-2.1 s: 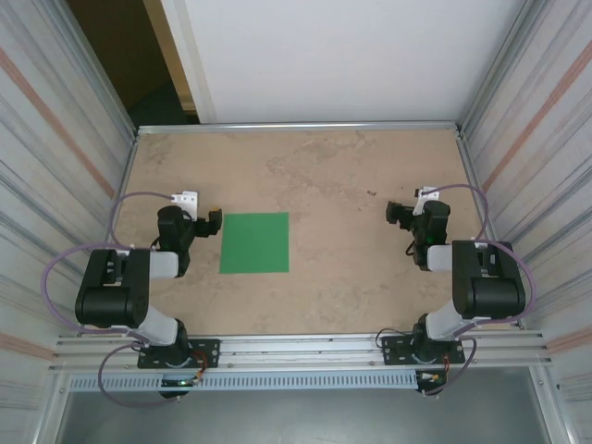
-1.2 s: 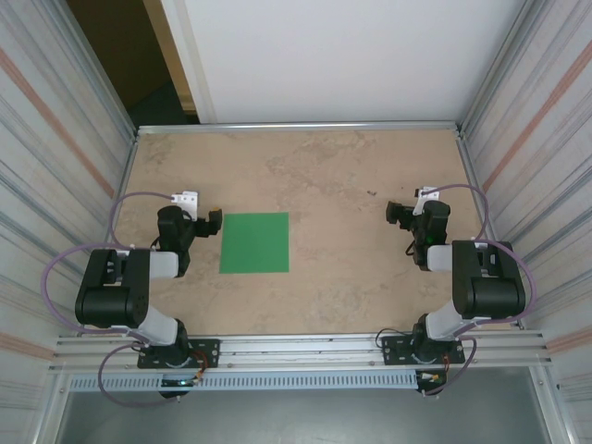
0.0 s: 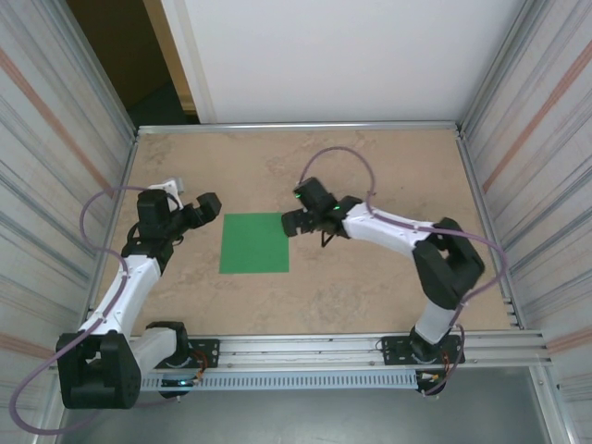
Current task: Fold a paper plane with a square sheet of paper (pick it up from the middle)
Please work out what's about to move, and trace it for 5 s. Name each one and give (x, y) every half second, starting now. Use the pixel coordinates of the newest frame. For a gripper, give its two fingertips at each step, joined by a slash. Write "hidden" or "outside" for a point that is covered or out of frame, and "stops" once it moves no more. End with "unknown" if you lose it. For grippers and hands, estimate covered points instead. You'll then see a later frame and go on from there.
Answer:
green square paper sheet: (255, 242) (257, 242) (274, 247) (301, 256) (301, 256) (301, 255) (300, 250) (299, 246) (302, 246) (299, 243) (293, 238)
robot's left gripper: (190, 209)/(216, 199) (196, 211)/(221, 201) (207, 212)/(230, 201) (253, 230)/(276, 224) (279, 244)/(294, 240) (279, 250)/(298, 244) (279, 247)/(299, 236) stops
robot's right gripper: (291, 222)/(321, 213) (270, 243)/(297, 230) (292, 242)/(321, 234) (326, 253)/(358, 256) (322, 243)/(337, 250) (320, 250)/(334, 256) (309, 240)/(321, 246) (311, 239)/(327, 247) (320, 242)/(334, 247) (313, 242)/(324, 246) (297, 240)/(306, 243)

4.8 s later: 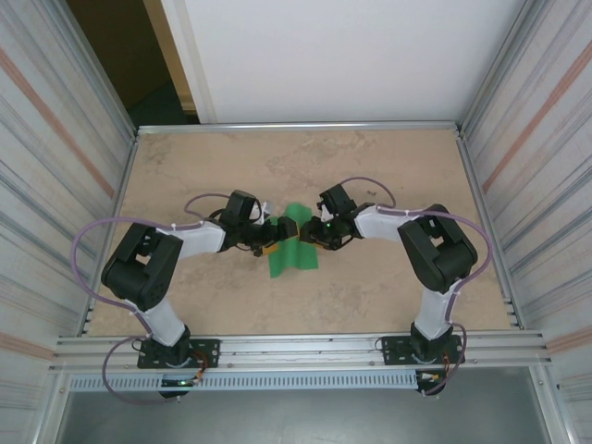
green square paper sheet: (294, 239) (291, 238) (289, 236) (293, 226) (297, 216) (300, 212) (300, 213) (299, 216) (291, 226) (298, 216) (325, 216)
robot's left gripper: (278, 246)/(298, 235) (276, 247)/(293, 238) (276, 248)/(291, 242) (277, 245)/(285, 243) (291, 220)/(295, 218) (297, 218)/(300, 215) (293, 219)/(296, 216) (292, 224)/(295, 220) (262, 244)/(277, 230) (255, 238)/(271, 224) (255, 240)/(272, 225)
robot's right gripper: (301, 240)/(312, 243) (296, 240)/(304, 243) (296, 240)/(304, 242) (316, 235)/(327, 241) (317, 209)/(330, 221) (303, 203)/(313, 214) (307, 203)/(311, 209) (311, 210)/(311, 210) (310, 215)/(310, 215) (305, 206)/(305, 206) (329, 196)/(329, 196)

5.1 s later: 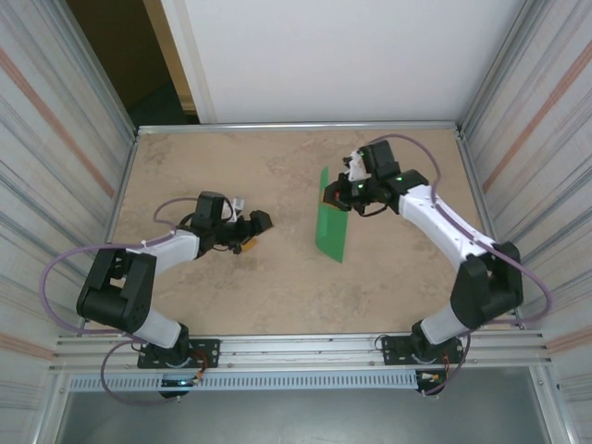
green square paper sheet: (331, 217) (322, 224) (313, 230) (312, 233) stops
robot's left gripper: (257, 240)/(274, 226) (260, 242)/(278, 228) (280, 240)/(296, 229) (291, 236)/(304, 229) (296, 238)/(308, 234) (294, 240)/(306, 237) (294, 241)/(305, 238) (294, 244)/(309, 242) stops
robot's right gripper: (322, 200)/(322, 200) (302, 219)/(302, 219) (309, 223)/(309, 223) (315, 227)/(315, 227) (316, 228)/(316, 228) (316, 229)/(318, 231) (328, 223)/(337, 230) (333, 230)/(338, 233) (343, 230)/(348, 233) stops

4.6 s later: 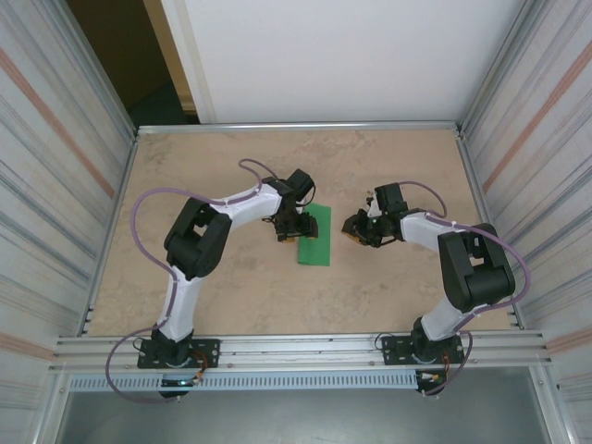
robot's left gripper: (293, 245)/(310, 244) (292, 246)/(311, 244) (292, 246)/(311, 245) (292, 246)/(311, 245) (292, 246)/(311, 245) (292, 246)/(311, 245) (292, 246)/(311, 245) (292, 233)/(309, 230) (318, 240)/(323, 239) (316, 244)/(318, 243) (308, 244)/(311, 243)
robot's right gripper: (343, 230)/(348, 234) (343, 230)/(347, 233) (342, 230)/(347, 234) (332, 233)/(335, 235) (326, 238)/(327, 238) stops

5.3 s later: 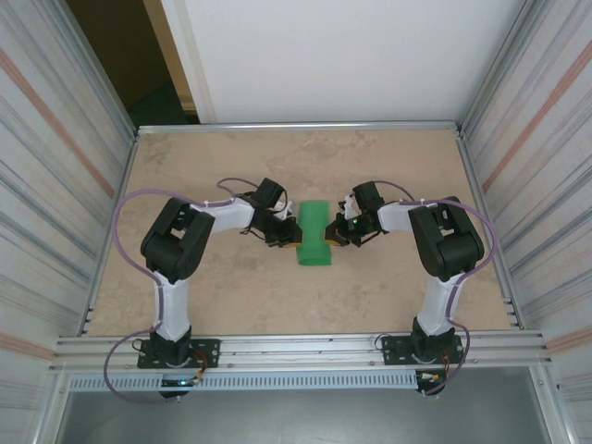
robot's left gripper: (299, 243)/(302, 243) (303, 236)/(306, 235) (307, 238)/(309, 237) (284, 228)/(286, 227) (308, 232)/(311, 231) (290, 214)/(293, 213) (307, 215)/(309, 215) (303, 210)/(306, 209) (286, 198)/(289, 197) (305, 220)/(309, 219) (314, 239)/(317, 238)

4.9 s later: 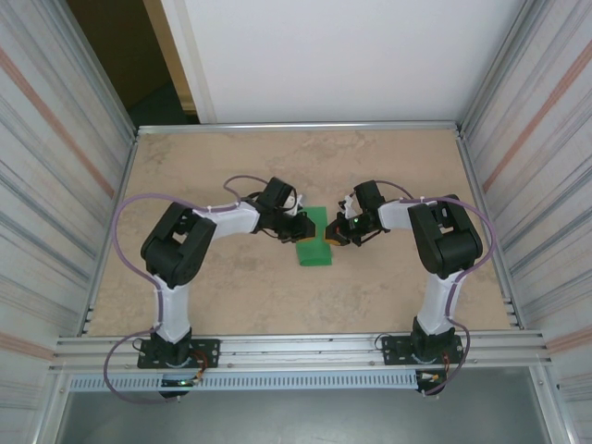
green square paper sheet: (312, 236) (307, 237) (302, 239) (297, 240) (299, 239) (308, 236) stops
robot's left gripper: (314, 237)/(316, 236) (316, 241)/(317, 241) (314, 244)/(315, 243) (292, 251)/(293, 250) (299, 249)/(300, 249) (307, 246)/(308, 246) (307, 246)/(308, 246) (310, 243)/(313, 243) (298, 254)/(300, 253) (296, 249)/(298, 248) (300, 259)/(302, 259)

